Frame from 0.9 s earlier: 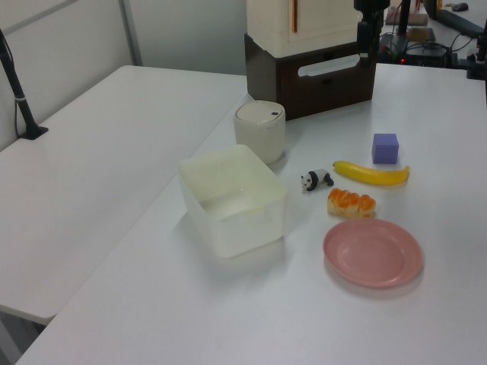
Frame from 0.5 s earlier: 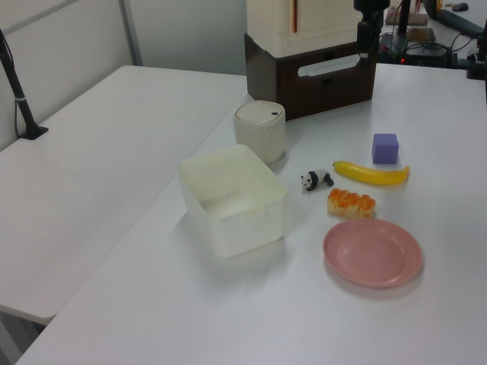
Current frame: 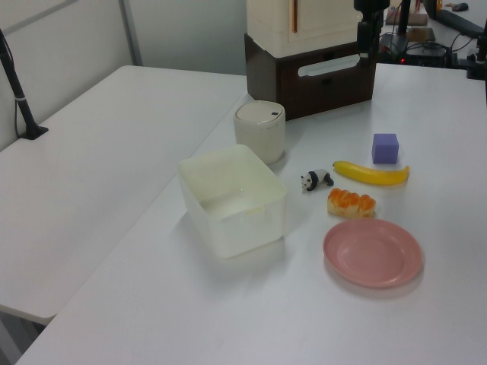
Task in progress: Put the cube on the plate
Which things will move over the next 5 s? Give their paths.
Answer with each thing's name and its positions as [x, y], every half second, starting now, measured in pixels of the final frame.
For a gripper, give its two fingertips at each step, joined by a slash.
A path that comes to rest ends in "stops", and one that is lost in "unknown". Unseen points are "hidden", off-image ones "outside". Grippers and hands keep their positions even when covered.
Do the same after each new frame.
purple cube: [385, 148] [385, 148] [385, 148] [385, 148] [385, 148] [385, 148] [383, 148] [366, 145] [362, 180] [363, 219] [352, 234]
gripper: [374, 51]/[366, 66] [375, 49]/[368, 64] [384, 45]/[378, 60] [399, 76]/[400, 89] [394, 110]/[396, 123] [388, 130]/[391, 145] [384, 147]/[387, 157] [363, 137]/[368, 148] [349, 170]/[354, 186] [362, 213]/[370, 232] [360, 210]/[372, 240]

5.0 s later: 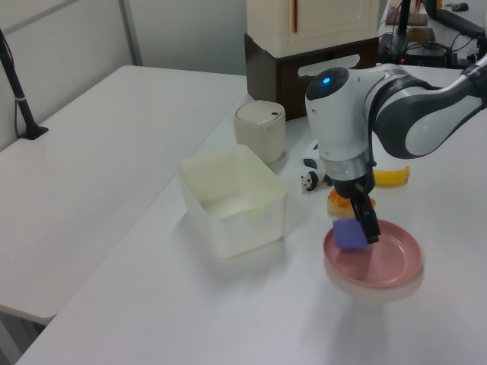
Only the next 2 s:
purple cube: [351, 233] [375, 247] stops
gripper: [360, 211]/[373, 240] [336, 166]/[340, 192] [339, 103]/[332, 123] [364, 55]/[351, 71] [365, 55]/[353, 71]

